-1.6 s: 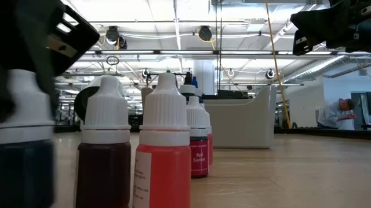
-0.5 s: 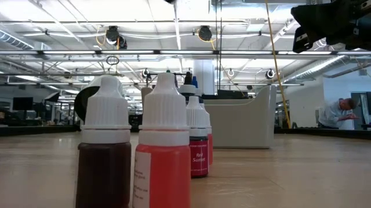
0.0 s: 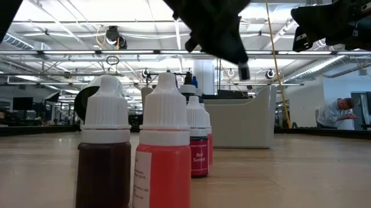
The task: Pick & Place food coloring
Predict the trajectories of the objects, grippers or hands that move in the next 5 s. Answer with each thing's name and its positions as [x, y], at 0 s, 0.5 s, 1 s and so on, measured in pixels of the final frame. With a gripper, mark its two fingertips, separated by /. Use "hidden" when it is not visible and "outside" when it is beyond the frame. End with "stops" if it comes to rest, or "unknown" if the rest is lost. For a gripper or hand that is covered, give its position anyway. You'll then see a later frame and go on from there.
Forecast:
dark blue food coloring bottle: [243, 69] [237, 83] [232, 95] hidden hidden hidden hidden hidden hidden hidden hidden
robot's left gripper: [244, 61]/[248, 60] [232, 81]/[236, 81] [233, 90]/[237, 90] [231, 101]/[235, 102] [232, 105]/[236, 106] [233, 107]/[237, 108] [233, 106]/[236, 108] [232, 106]/[237, 108] [245, 53]/[252, 51] outside [90, 25]/[89, 25]

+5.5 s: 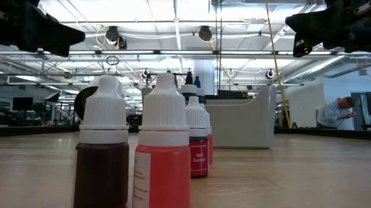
robot's left gripper: [85, 34]/[84, 34] outside outside [79, 17]/[76, 15] stops
robot's right gripper: [284, 23]/[284, 23] [284, 28]/[284, 28] [284, 21]/[284, 21] outside outside [160, 37]/[159, 38] [190, 55]/[178, 55] [186, 73]/[175, 74] [192, 84]/[178, 83] [194, 94]/[182, 94] [192, 92]/[179, 93]

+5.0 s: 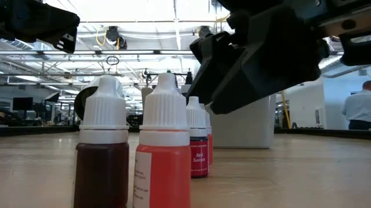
pink-red food coloring bottle: [202, 136] [202, 136] [203, 136] [205, 137] [209, 83] [214, 19] [219, 62] [221, 95] [220, 105] hidden hidden
robot's left gripper: [80, 18]/[76, 16] [80, 18]/[76, 16] [83, 24]/[80, 22] [83, 24]/[80, 22] [83, 24]/[80, 22] [84, 25]/[81, 23] [84, 25]/[81, 23] stops
robot's right gripper: [192, 92]/[179, 93] [188, 108]/[177, 105] [186, 105]/[178, 104] [184, 103]/[181, 103] [189, 57]/[185, 59] outside [214, 51]/[214, 52] [222, 83]/[222, 84] [213, 94]/[214, 94] [210, 111]/[210, 110] [210, 112]/[211, 112]

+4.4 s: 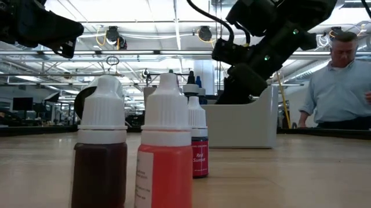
white plastic caddy: [212, 121] [215, 122] [218, 122] stops
robot's left gripper: [84, 27]/[81, 25] [84, 28]/[81, 26] [86, 29]/[83, 28] [85, 29]/[83, 27] [85, 31]/[82, 29] [85, 31]/[82, 29] [85, 29]/[82, 27] outside [99, 15]/[96, 13] [101, 17]/[98, 15] [101, 17]/[98, 15]
robot's right gripper: [212, 110]/[212, 110] [210, 112]/[211, 112] [210, 112]/[211, 112] [208, 102]/[211, 102] [228, 33]/[227, 34] [268, 24]/[268, 25] [274, 20]/[274, 20] [270, 21]/[270, 21] [267, 27]/[267, 27] stops

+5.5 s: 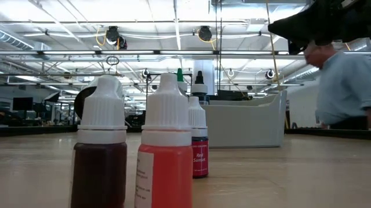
robot's left gripper: outside outside [199, 1]/outside [223, 33]/[192, 21] [202, 80]/[169, 81] [192, 101]/[153, 109] [186, 108]/[143, 120] [184, 109]/[143, 122] [182, 102]/[134, 120] [187, 121]/[140, 137] [180, 138]/[134, 153]

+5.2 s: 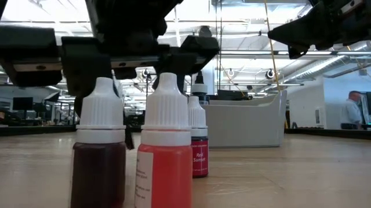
dark food coloring bottle with white label: hidden hidden hidden hidden hidden [178, 101] [182, 62] [185, 23] [205, 26] [234, 74] [237, 88]
robot's left gripper: [181, 140]/[136, 155] [191, 133]/[143, 148] [178, 137]/[160, 143] [186, 134]/[174, 140] [187, 134]/[175, 140] [195, 100]/[184, 106] [208, 26]/[200, 30] outside [232, 8]/[233, 6] [237, 77]/[238, 77] [248, 73]/[249, 75]

